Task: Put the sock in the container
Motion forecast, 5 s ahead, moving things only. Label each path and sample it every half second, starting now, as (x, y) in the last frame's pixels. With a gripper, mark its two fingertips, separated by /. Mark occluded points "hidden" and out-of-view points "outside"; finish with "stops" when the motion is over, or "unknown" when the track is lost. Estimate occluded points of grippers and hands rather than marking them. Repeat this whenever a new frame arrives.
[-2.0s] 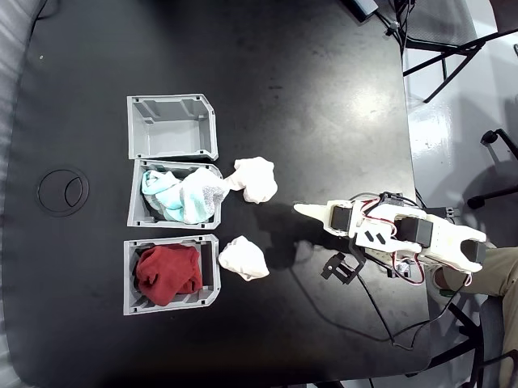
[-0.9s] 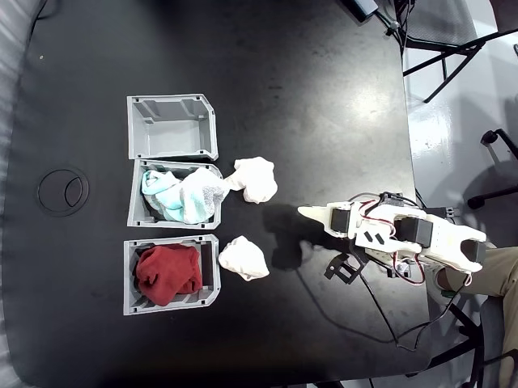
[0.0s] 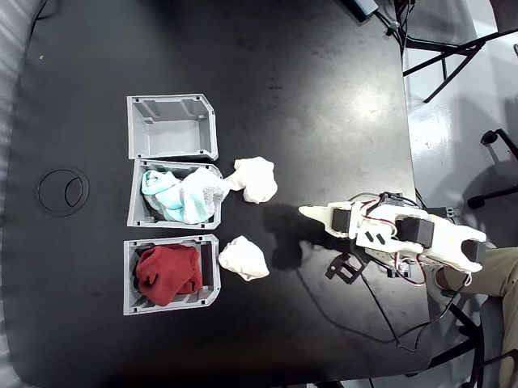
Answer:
white balled sock: (244, 259) (244, 259) (244, 259) (244, 259) (244, 259) (244, 259) (243, 259) (242, 258) (241, 258) (242, 253) (245, 242)
gripper: (293, 209)/(293, 209) (308, 219)/(308, 219) (289, 224)/(289, 224) (247, 237)/(247, 237) (231, 259)/(231, 259) (221, 258)/(221, 257) (225, 265)/(219, 260) (235, 263)/(215, 247) (239, 259)/(220, 244) (235, 257)/(229, 252) (230, 252)/(229, 251)

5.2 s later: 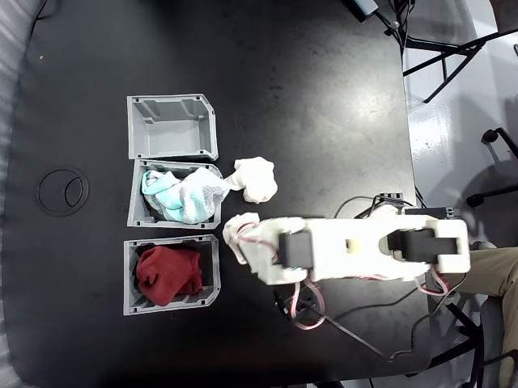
white balled sock: (246, 238) (263, 180) (263, 150) (245, 129) (209, 108) (182, 101) (165, 104) (168, 117) (174, 131) (176, 136) (176, 136)
gripper: (227, 243)/(226, 242) (246, 167)/(245, 165) (250, 130)/(250, 127) (237, 114)/(238, 111) (200, 88)/(200, 85) (158, 82)/(159, 79) (156, 93)/(156, 91) (156, 104)/(159, 92) (163, 110)/(169, 77) (180, 123)/(181, 122) (198, 153)/(198, 153)

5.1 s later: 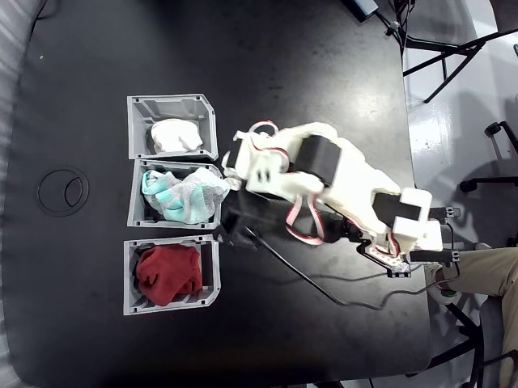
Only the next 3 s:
gripper: (201, 160)/(201, 160) (232, 172)/(232, 172) (290, 198)/(290, 198) (306, 205)/(307, 205) (295, 205)/(295, 205) (290, 207)/(290, 207) (291, 207)/(291, 207)

